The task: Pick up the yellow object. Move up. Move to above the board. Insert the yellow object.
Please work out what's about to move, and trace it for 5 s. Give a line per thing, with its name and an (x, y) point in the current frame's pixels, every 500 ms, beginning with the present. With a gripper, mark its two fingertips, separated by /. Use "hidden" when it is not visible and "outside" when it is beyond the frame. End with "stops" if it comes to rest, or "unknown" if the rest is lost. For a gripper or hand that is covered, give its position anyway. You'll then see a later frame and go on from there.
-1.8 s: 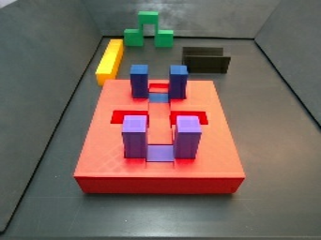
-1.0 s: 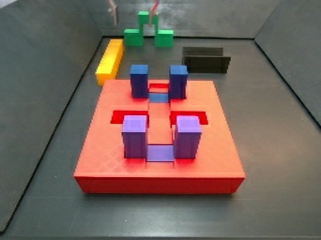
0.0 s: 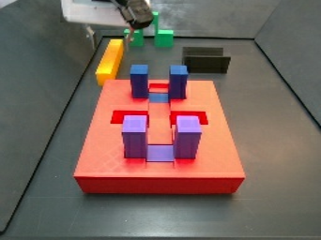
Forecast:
yellow bar: (110, 61) (110, 61) (110, 61) (110, 61) (110, 61) (109, 60) (107, 57) (106, 53) (105, 50) hidden hidden
gripper: (126, 50)/(95, 47) (123, 52)/(93, 50) (128, 55)/(99, 54) (126, 63)/(97, 61) (125, 64)/(96, 62) (116, 63)/(103, 62) (113, 62)/(100, 62) (115, 62)/(102, 61) (111, 48)/(98, 48) (104, 1)/(88, 1) outside

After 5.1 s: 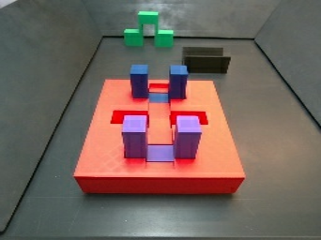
yellow bar: hidden hidden hidden hidden (174, 4) (177, 47) (161, 86) (162, 91) (164, 102) (165, 112) (165, 117)
gripper: outside outside outside outside outside (188, 48)/(161, 45) (173, 87)/(149, 83) (171, 89)/(147, 87) (171, 96)/(147, 95) (173, 107)/(151, 106) (173, 112)/(151, 110)

